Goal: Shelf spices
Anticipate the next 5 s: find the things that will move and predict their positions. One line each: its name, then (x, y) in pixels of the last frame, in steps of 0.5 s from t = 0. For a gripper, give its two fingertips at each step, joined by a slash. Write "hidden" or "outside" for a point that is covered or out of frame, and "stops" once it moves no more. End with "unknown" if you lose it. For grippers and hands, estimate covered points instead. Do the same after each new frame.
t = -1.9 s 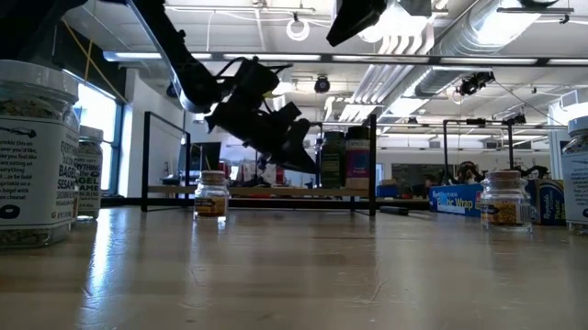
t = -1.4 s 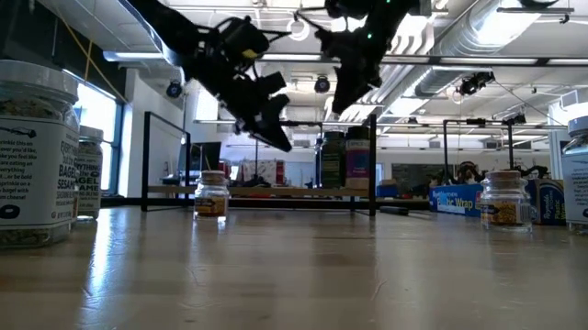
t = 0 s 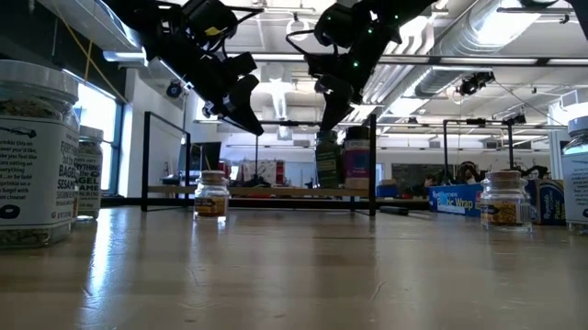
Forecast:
robot's left gripper: (262, 133)/(262, 133) (266, 130)/(266, 130) (268, 128)/(268, 128) (270, 127)/(270, 127) (270, 127)/(270, 127) (271, 127)/(271, 127) (275, 123)/(275, 123) (274, 136)/(274, 136) stops
robot's right gripper: (321, 133)/(322, 133) (326, 121)/(327, 121) (332, 135)/(333, 135) (326, 134)/(326, 134) (337, 129)/(338, 129) (332, 134)/(333, 134) (324, 133)/(324, 133) (329, 131)/(329, 131) (335, 132)/(336, 132) (328, 136)/(329, 136) (333, 127)/(334, 127)

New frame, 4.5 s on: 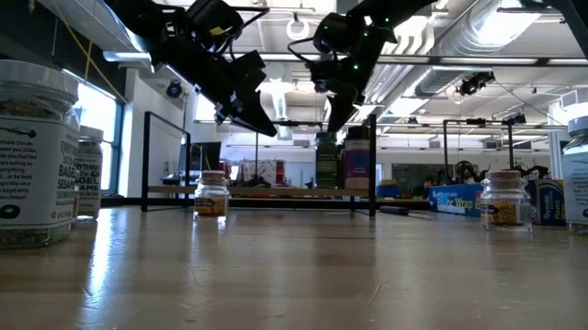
robot's left gripper: (276, 134)/(276, 134) (277, 132)/(277, 132) (277, 132)/(277, 132) (278, 131)/(278, 131) (294, 159)/(294, 159) (309, 166)/(309, 166) (316, 162)/(316, 162) (305, 170)/(305, 170) (314, 155)/(314, 155) (315, 155)/(315, 155) (309, 152)/(309, 152)

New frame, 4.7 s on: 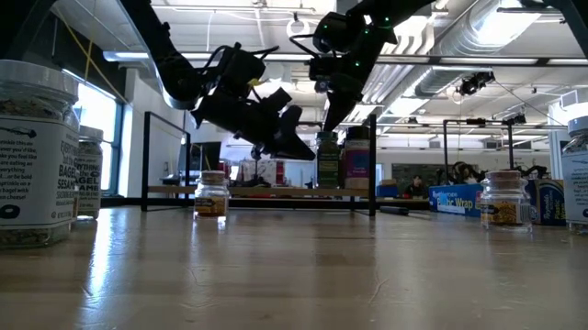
robot's left gripper: (314, 157)/(314, 157) (303, 133)/(303, 133) (252, 87)/(252, 87) (169, 55)/(169, 55) (175, 77)/(175, 77) (173, 87)/(173, 87) stops
robot's right gripper: (324, 134)/(324, 134) (325, 134)/(325, 134) (315, 85)/(315, 86) (300, 94)/(300, 94) (320, 99)/(321, 99) (321, 131)/(321, 132) stops

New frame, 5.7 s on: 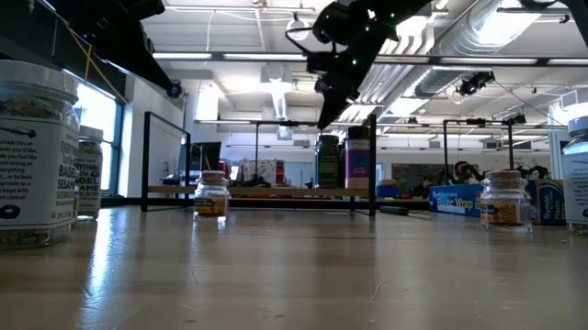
green-label spice bottle: hidden hidden hidden hidden hidden (161, 66) (250, 97) (289, 138) (308, 156) (315, 159) (315, 159)
robot's left gripper: (173, 87)/(173, 87) (63, 51)/(61, 50) (69, 94)/outside (78, 130)/(6, 121) (71, 134)/(13, 125) (175, 45)/(144, 33) (295, 101)/(285, 101) (303, 134)/(296, 135) (310, 138)/(303, 138) (317, 141)/(311, 142) (318, 140)/(311, 142)
robot's right gripper: (317, 126)/(319, 126) (303, 72)/(302, 74) (316, 93)/(317, 93) (325, 84)/(327, 84) (334, 79)/(337, 78) (382, 31)/(385, 32) (403, 21)/(407, 22) (410, 16)/(413, 17) stops

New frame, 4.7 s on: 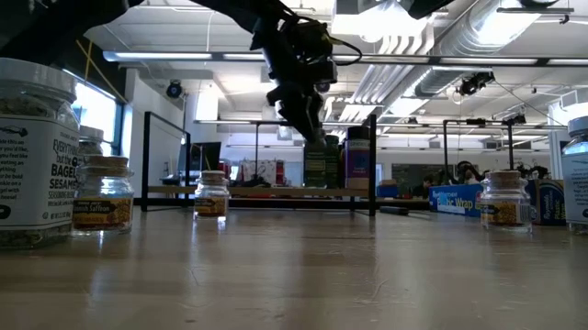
green-label spice bottle: (315, 159) (314, 159) (314, 159) (314, 159) (314, 159) (319, 159) (324, 159) (328, 159) stops
robot's left gripper: (318, 141)/(311, 142) (318, 140)/(311, 142) (325, 120)/(319, 121) (287, 127)/(285, 125) (286, 175)/(286, 175) (310, 172)/(311, 172) (301, 174)/(301, 174) (312, 167)/(312, 167) (297, 157)/(298, 157) (313, 152)/(313, 152) (304, 151)/(304, 151)
robot's right gripper: (410, 16)/(413, 18) (410, 16)/(413, 18) (410, 16)/(413, 17) (411, 17)/(413, 18) (417, 8)/(419, 10) (416, 7)/(418, 9) stops

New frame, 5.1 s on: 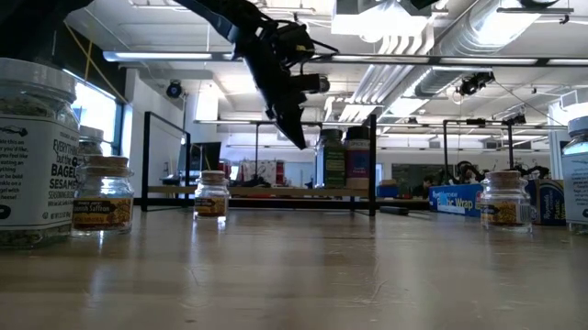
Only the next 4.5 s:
robot's left gripper: (303, 149)/(303, 149) (315, 148)/(315, 148) (305, 147)/(305, 147) (318, 150)/(318, 150) (303, 144)/(303, 144) (267, 125)/(267, 125) (224, 117)/(224, 117) stops
robot's right gripper: (412, 4)/(415, 6) (411, 3)/(414, 6) (411, 3)/(414, 6) (411, 3)/(414, 5) (410, 3)/(413, 6) (339, 50)/(342, 53) (318, 94)/(318, 94) (328, 120)/(328, 120) (326, 130)/(326, 130) (325, 130)/(325, 130)

